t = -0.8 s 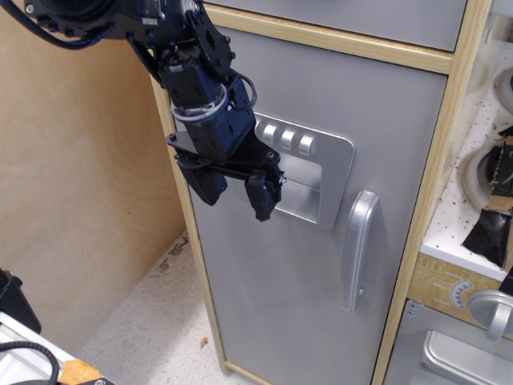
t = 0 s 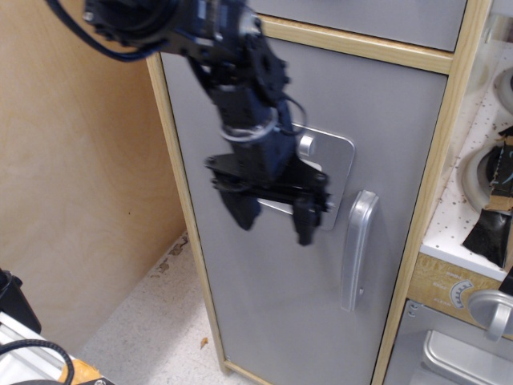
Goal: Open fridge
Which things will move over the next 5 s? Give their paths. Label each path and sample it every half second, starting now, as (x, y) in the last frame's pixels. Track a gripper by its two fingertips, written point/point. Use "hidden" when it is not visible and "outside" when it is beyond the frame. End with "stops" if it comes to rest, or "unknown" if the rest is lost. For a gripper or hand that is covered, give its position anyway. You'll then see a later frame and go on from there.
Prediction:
grey fridge door: (293, 234) (293, 234) (293, 234) (293, 234) (288, 239) (256, 252) (243, 256) (241, 257) (241, 257) (234, 259) (210, 265)
black robot gripper: (246, 229)/(305, 244) (302, 231)/(360, 249) (315, 228)/(371, 247) (329, 229)/(370, 243) (323, 248)/(350, 259) (242, 302)/(280, 319) (261, 353)/(317, 368) (341, 382)/(408, 383) (344, 301)/(406, 329) (311, 276)/(373, 316) (260, 306)/(326, 339)

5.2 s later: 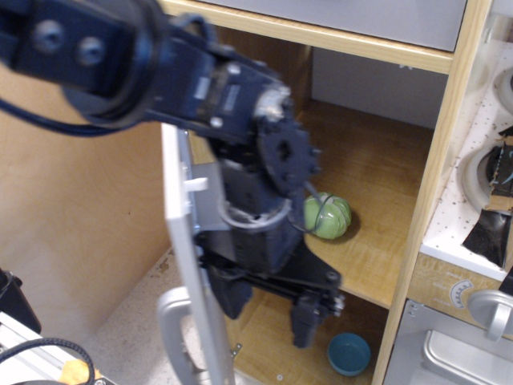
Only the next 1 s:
grey fridge door: (195, 269) (145, 265) (118, 258)
black robot gripper: (233, 318)/(301, 346) (164, 288)/(222, 314) (133, 258)/(182, 282)

